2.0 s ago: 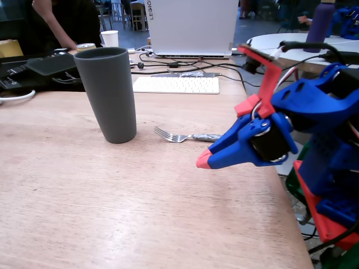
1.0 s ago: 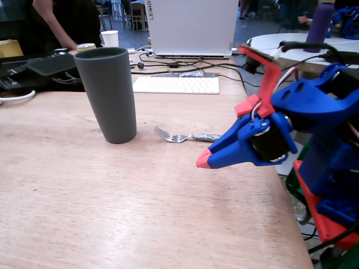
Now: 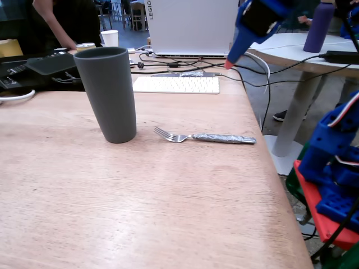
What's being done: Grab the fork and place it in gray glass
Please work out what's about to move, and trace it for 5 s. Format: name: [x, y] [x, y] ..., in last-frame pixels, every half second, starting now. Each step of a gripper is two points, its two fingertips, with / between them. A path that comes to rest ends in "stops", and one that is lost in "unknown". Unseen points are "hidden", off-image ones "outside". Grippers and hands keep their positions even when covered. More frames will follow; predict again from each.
silver fork: [205, 137] [205, 137] [205, 137] [205, 137] [205, 137] [205, 137] [205, 137] [205, 137] [205, 137] [206, 134] [192, 85]
gripper: [225, 71]/[226, 71] [221, 87]/[221, 87] [222, 103]/[222, 103] [221, 108]/[221, 107] [211, 118]/[211, 112] [215, 123]/[218, 115] [205, 134]/[207, 126] [206, 130]/[209, 118] [209, 138]/[211, 126] [206, 137]/[206, 135] [212, 102]/[213, 100]

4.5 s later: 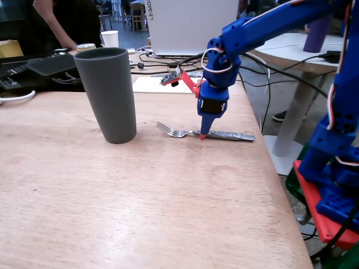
silver fork: [206, 134] [192, 85] [178, 37] [137, 18] [89, 7] [88, 36] [87, 65] [86, 82] stops
gripper: [206, 137]/[206, 135] [212, 102]/[213, 100] [180, 46]/[181, 44] outside outside [76, 55]/[79, 54] outside [94, 46]/[105, 43] [128, 6]/[137, 5] [176, 103]/[180, 99] [203, 159]/[205, 151]

